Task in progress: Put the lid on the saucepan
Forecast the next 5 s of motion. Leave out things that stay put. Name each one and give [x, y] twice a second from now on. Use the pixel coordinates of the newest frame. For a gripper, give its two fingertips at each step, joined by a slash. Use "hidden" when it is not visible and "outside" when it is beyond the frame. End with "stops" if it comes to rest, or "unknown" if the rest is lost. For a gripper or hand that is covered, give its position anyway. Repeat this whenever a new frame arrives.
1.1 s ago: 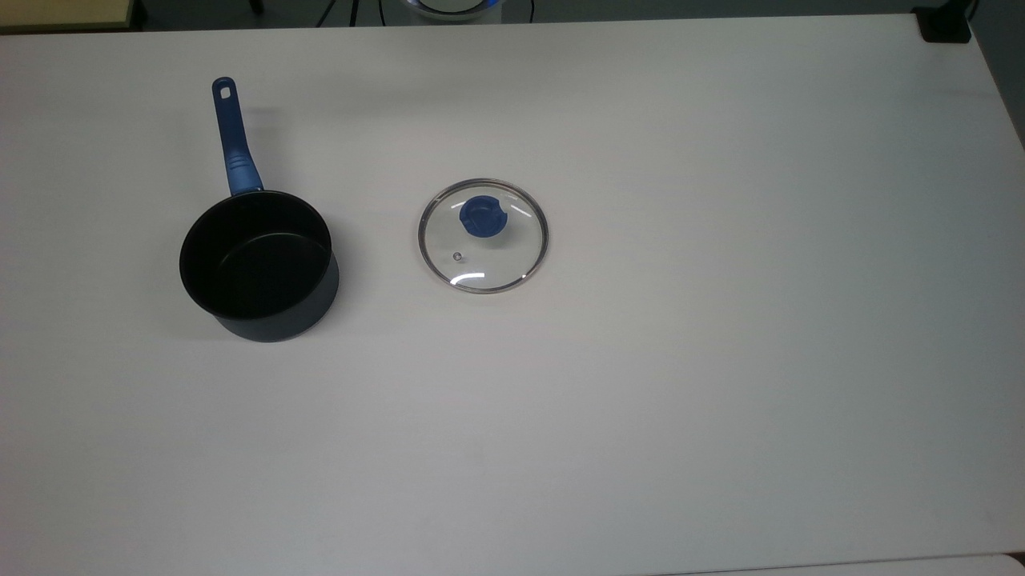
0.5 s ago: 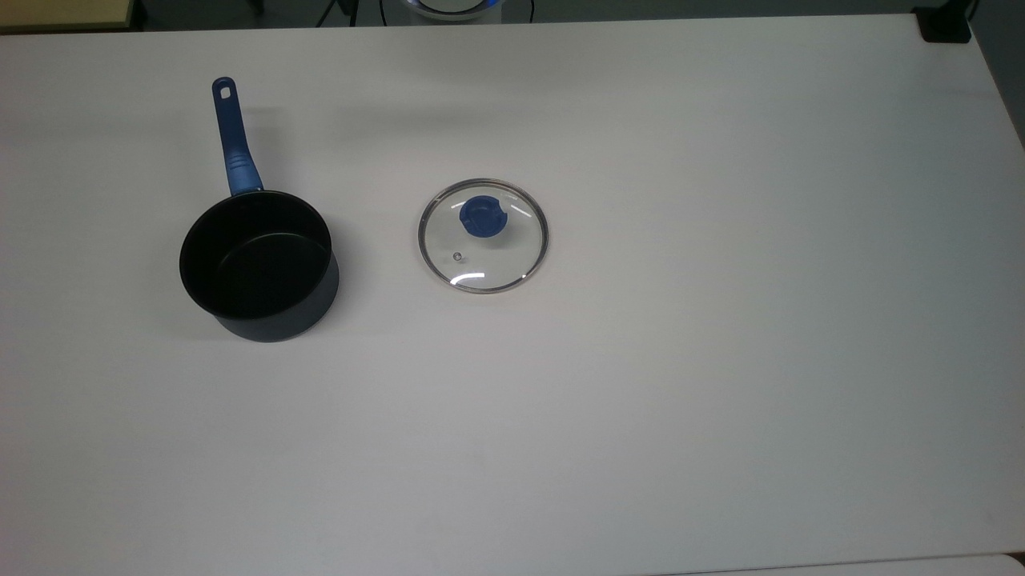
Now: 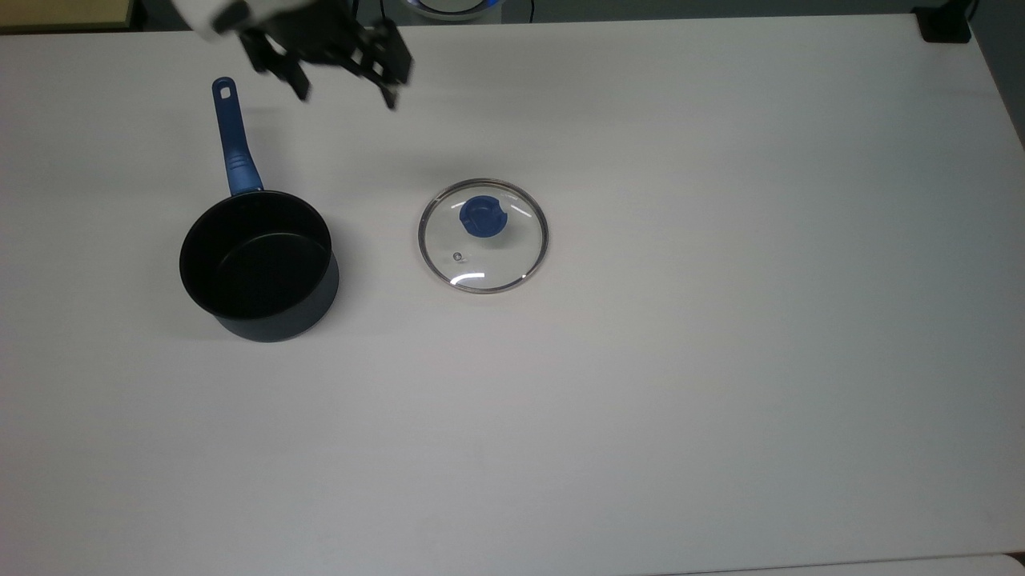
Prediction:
glass lid with blue knob: [484, 235] [484, 235] [484, 235] [484, 235] [483, 236] [481, 235] [452, 210] [361, 200] [274, 200] [250, 227] [236, 245]
gripper: [309, 97]/[387, 101] [410, 155]/[483, 154] [447, 204]/[515, 202] [458, 220]/[524, 219] [470, 224]/[518, 223] [470, 226]/[517, 225] [434, 189]/[487, 188] [335, 180]/[389, 186] [250, 181]/[301, 192] [230, 203]/[279, 216] [211, 223]/[256, 241]

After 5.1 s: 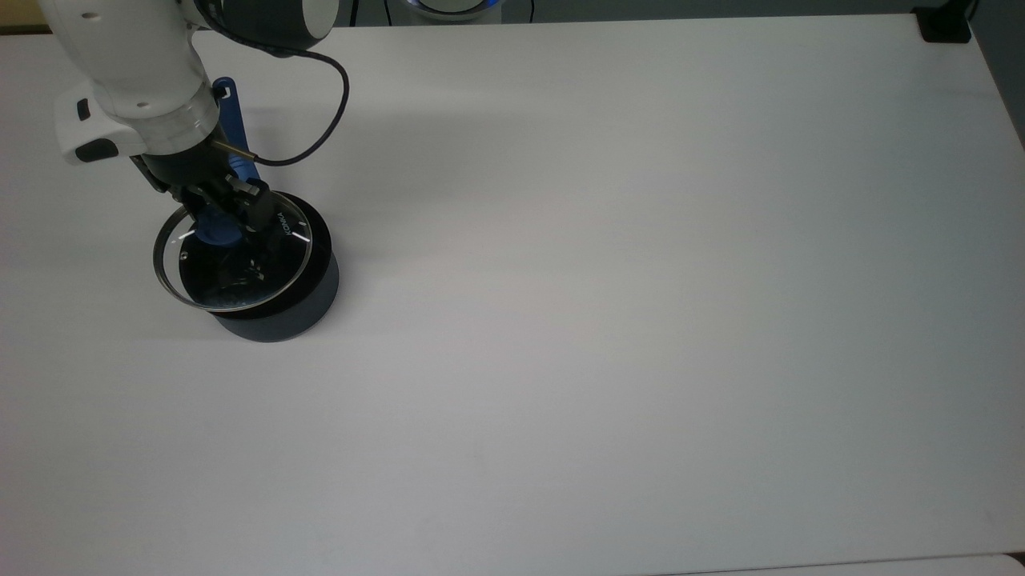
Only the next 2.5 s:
glass lid with blue knob: [232, 250] [246, 249] [256, 244] stops
gripper: [212, 224]/[258, 242] [226, 226]/[270, 243] [234, 223]/[278, 240] [228, 216]/[291, 240] [285, 130]/[363, 143] [266, 73]/[344, 87]

